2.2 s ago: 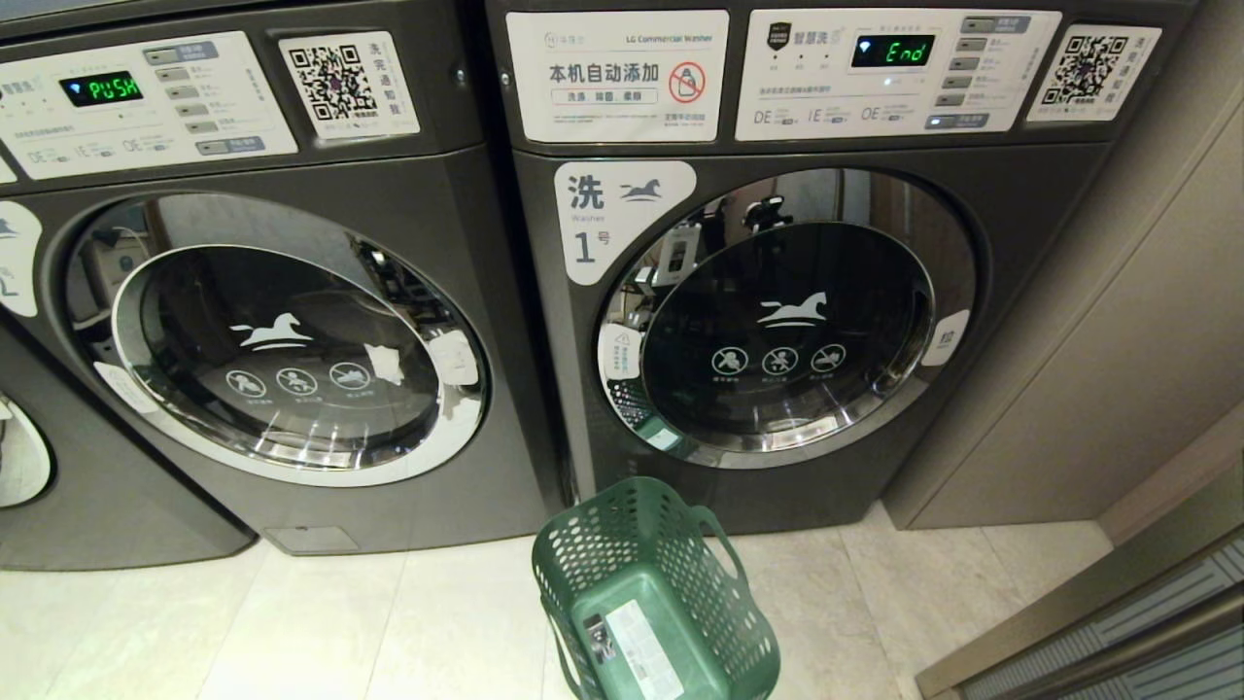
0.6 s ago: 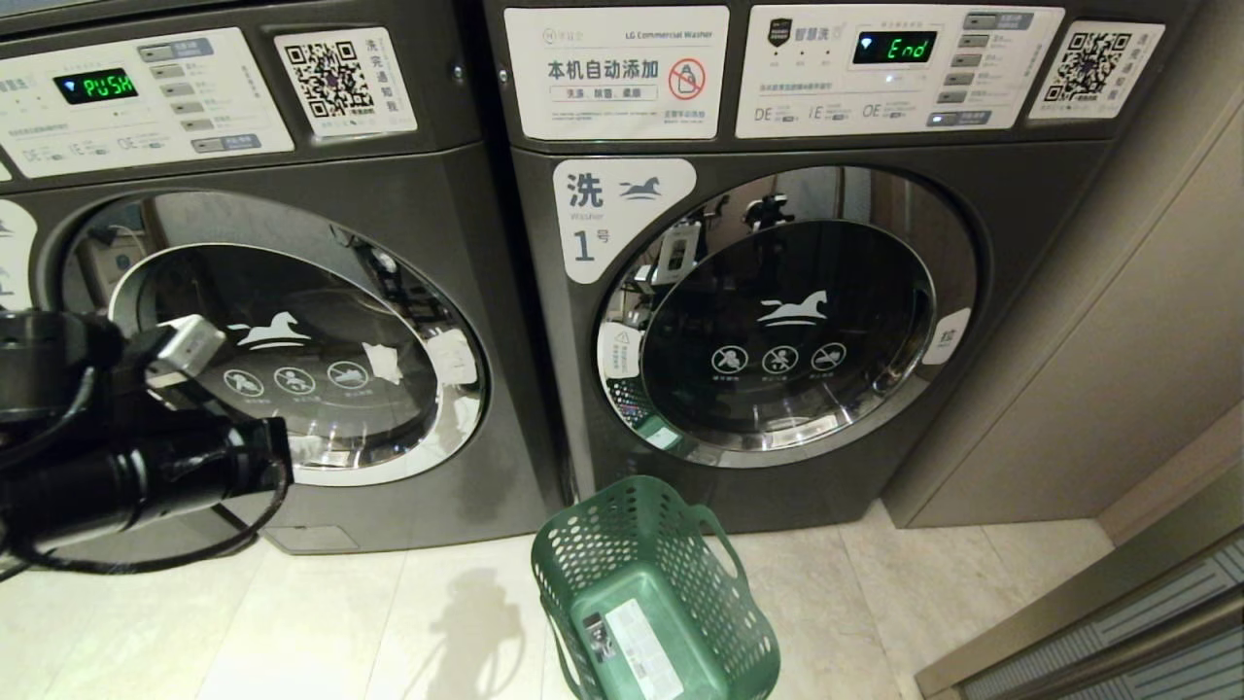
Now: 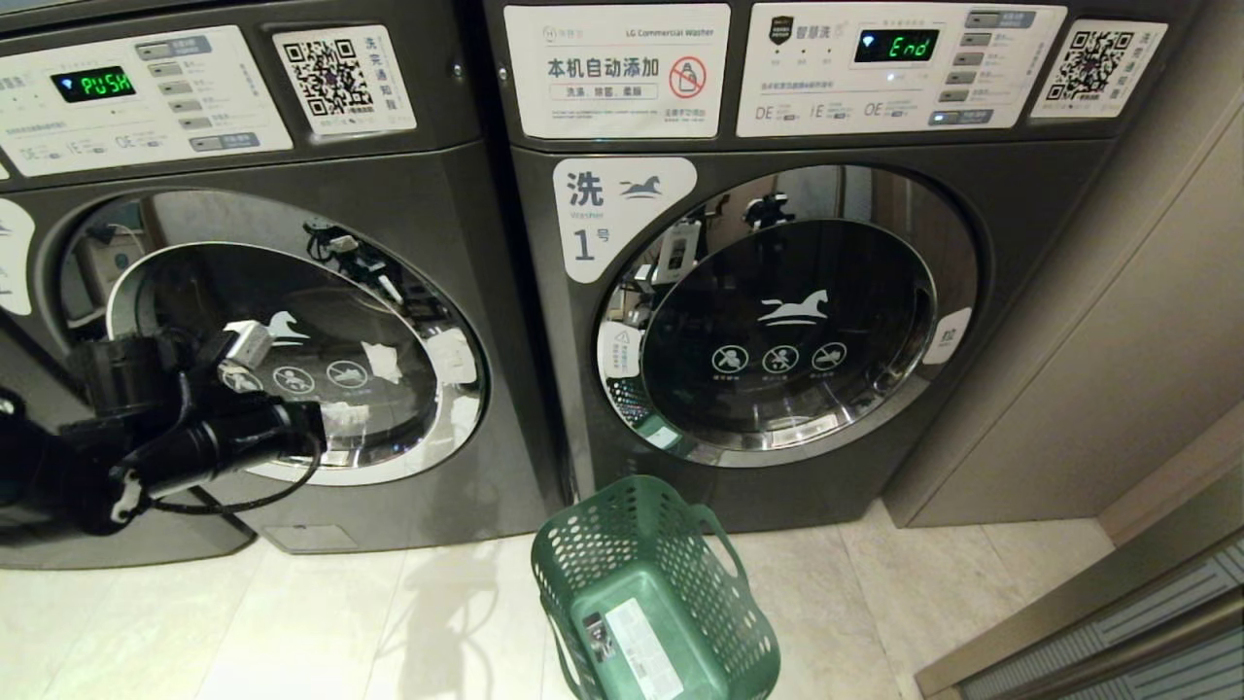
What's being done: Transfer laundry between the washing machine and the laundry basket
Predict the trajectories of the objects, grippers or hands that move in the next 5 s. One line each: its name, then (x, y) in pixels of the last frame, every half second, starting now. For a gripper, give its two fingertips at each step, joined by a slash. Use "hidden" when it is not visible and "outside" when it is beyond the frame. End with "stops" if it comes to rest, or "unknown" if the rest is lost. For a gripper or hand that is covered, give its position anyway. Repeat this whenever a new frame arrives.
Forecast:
robot's left gripper: (340, 412)/(363, 413) (359, 400)/(397, 409) (366, 385)/(407, 401) (376, 376)/(417, 396) (382, 371)/(422, 393) (413, 357)/(452, 381) (411, 360)/(452, 381) (412, 353)/(453, 374) (418, 348)/(459, 368) (440, 346)/(480, 367) (450, 351)/(486, 372)

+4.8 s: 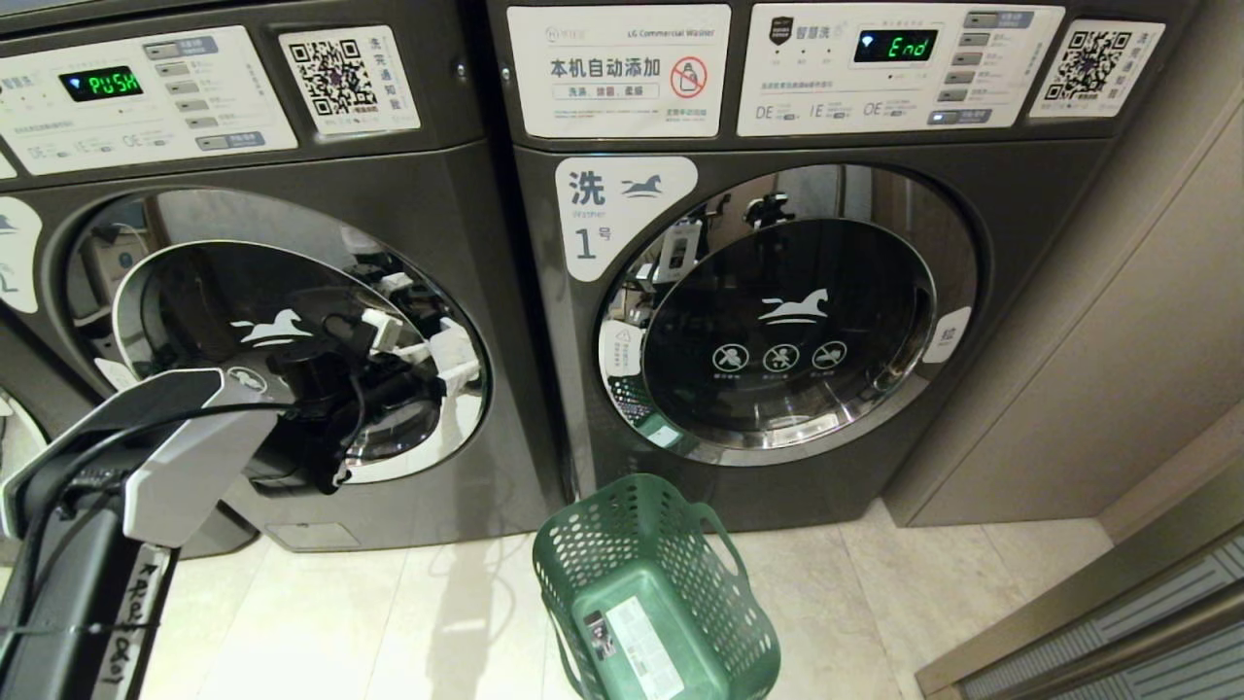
robot's left gripper: (445, 349)/(484, 369) (456, 354)/(489, 376) (463, 355)/(492, 380) (470, 361)/(495, 393) (479, 373)/(500, 406) (471, 376)/(494, 405) (423, 382)/(449, 405) (381, 383)/(411, 403) (349, 395)/(385, 411) (198, 300)/(265, 318) (232, 349)/(292, 358)

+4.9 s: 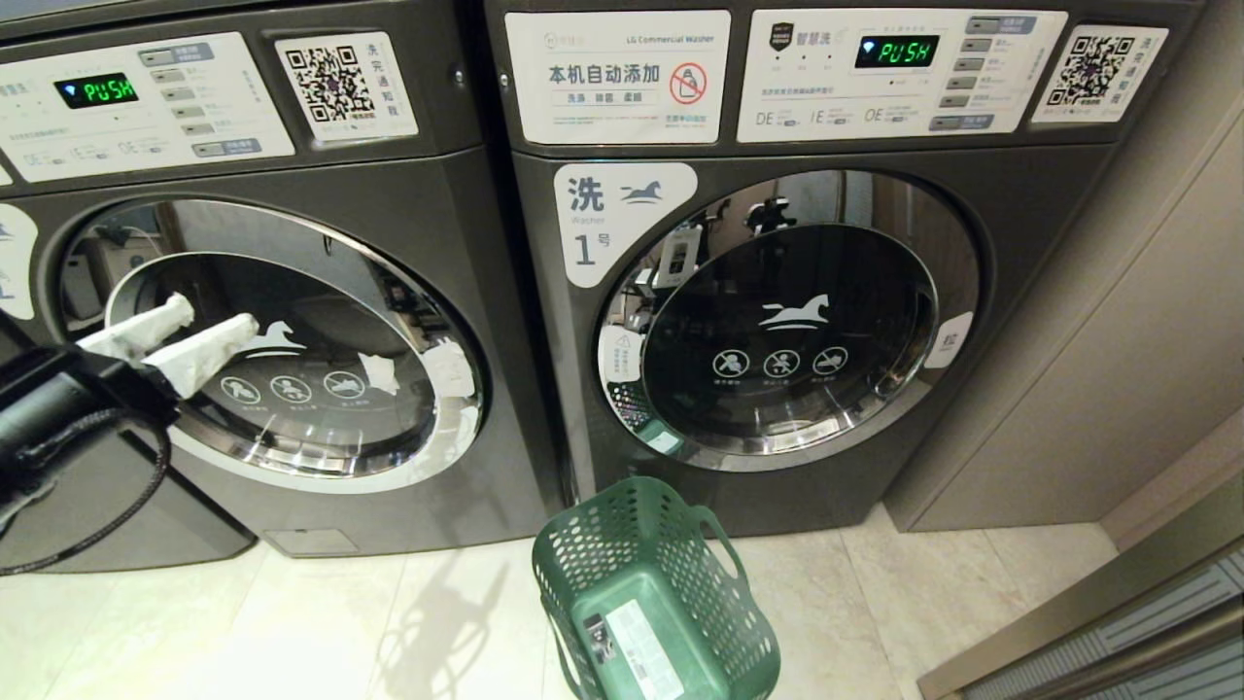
robot's left gripper: (187, 320)/(255, 332) (344, 422)/(390, 429) (379, 408)/(425, 415) (405, 391)/(450, 398) (426, 379)/(469, 388) (429, 377)/(472, 387) (429, 371)/(473, 383) (443, 368)/(482, 383) (422, 381)/(462, 395) (385, 398)/(427, 414) (400, 380)/(442, 398)

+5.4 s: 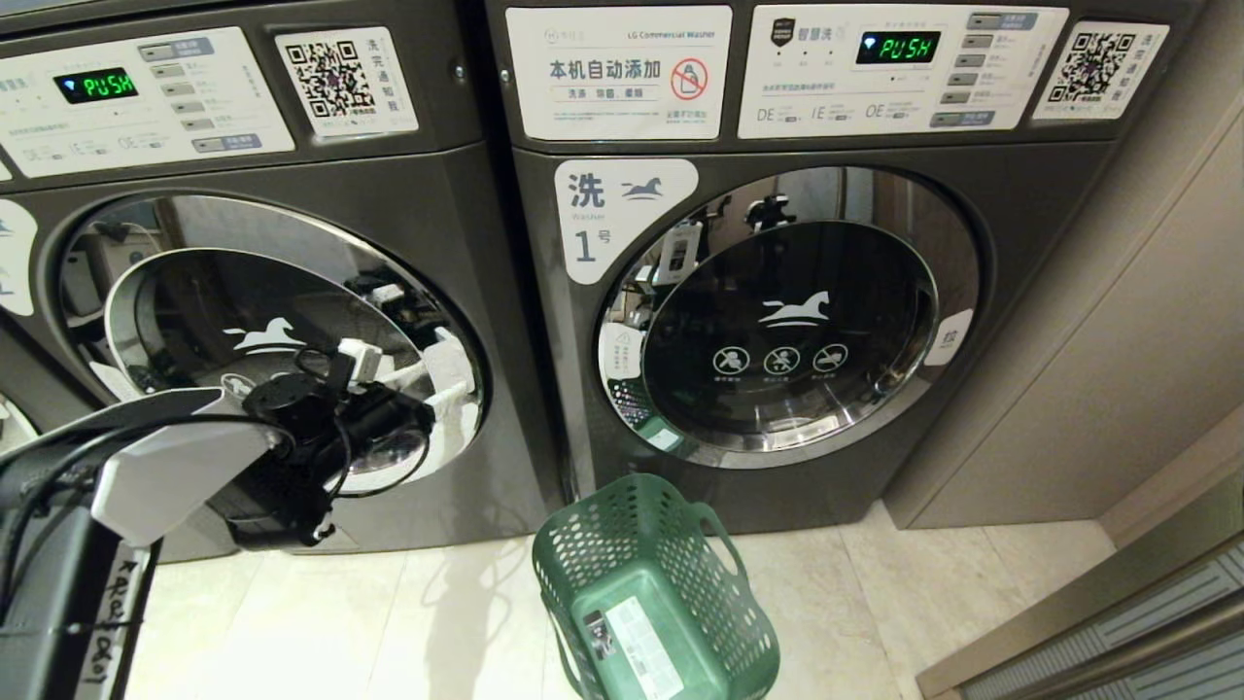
round chrome and glass washer door: (274, 344) (274, 344) (273, 345) (265, 352) (241, 378) (182, 453) (115, 526) (75, 538) (60, 540) (70, 539) (59, 540)
robot's left gripper: (418, 369)/(460, 387) (439, 371)/(480, 389) (454, 376)/(489, 399) (447, 383)/(481, 407) (294, 435)/(340, 445) outside outside outside outside outside outside

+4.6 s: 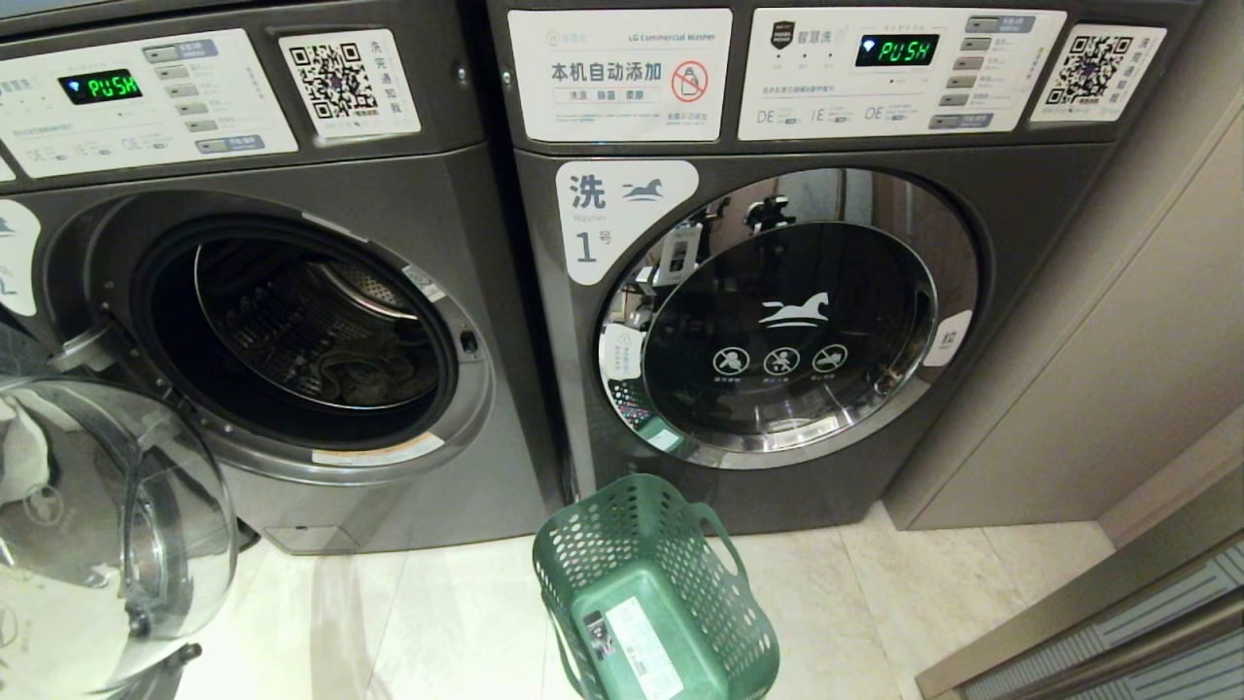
round chrome and glass washer door: (72, 539) (56, 540) (21, 537) (8, 524) (4, 503) (4, 482) (4, 489) (4, 486) stops
robot's left gripper: outside outside outside outside outside (123, 490)/(128, 491) outside outside outside stops

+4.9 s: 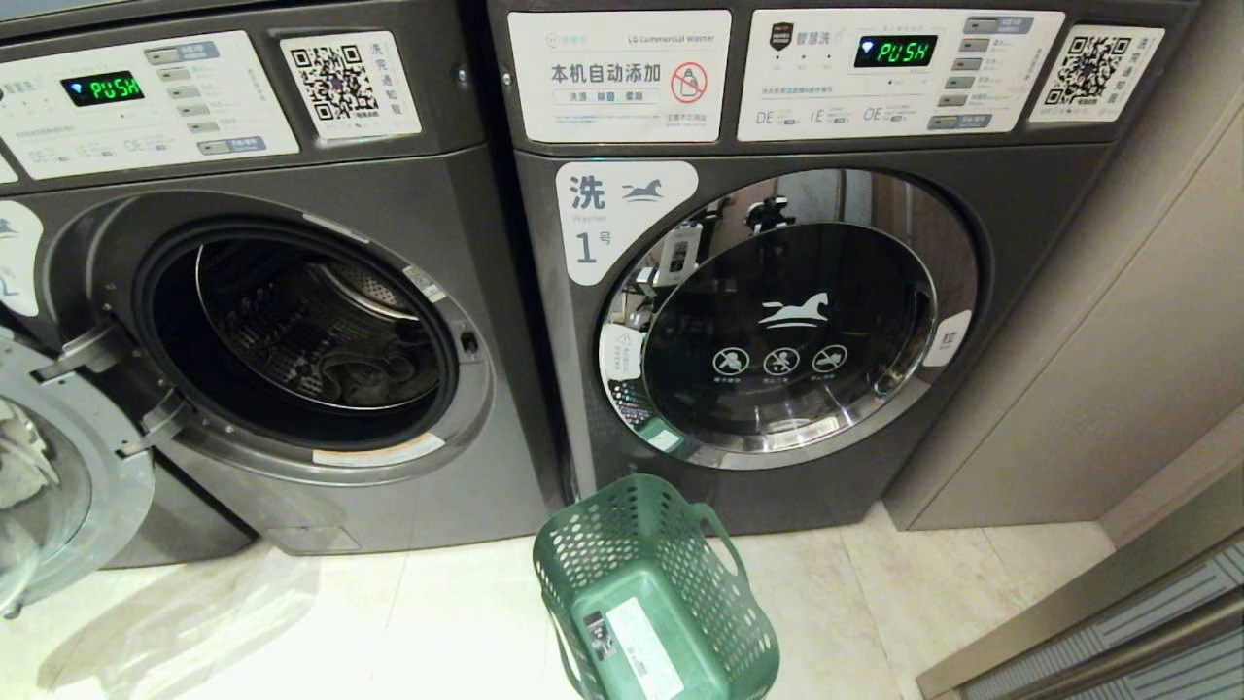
round chrome and glass washer door: (4, 478) (4, 478) (4, 478) (4, 478) (4, 478) (4, 478) (4, 478) (4, 478) (4, 478) (22, 477) (39, 476)

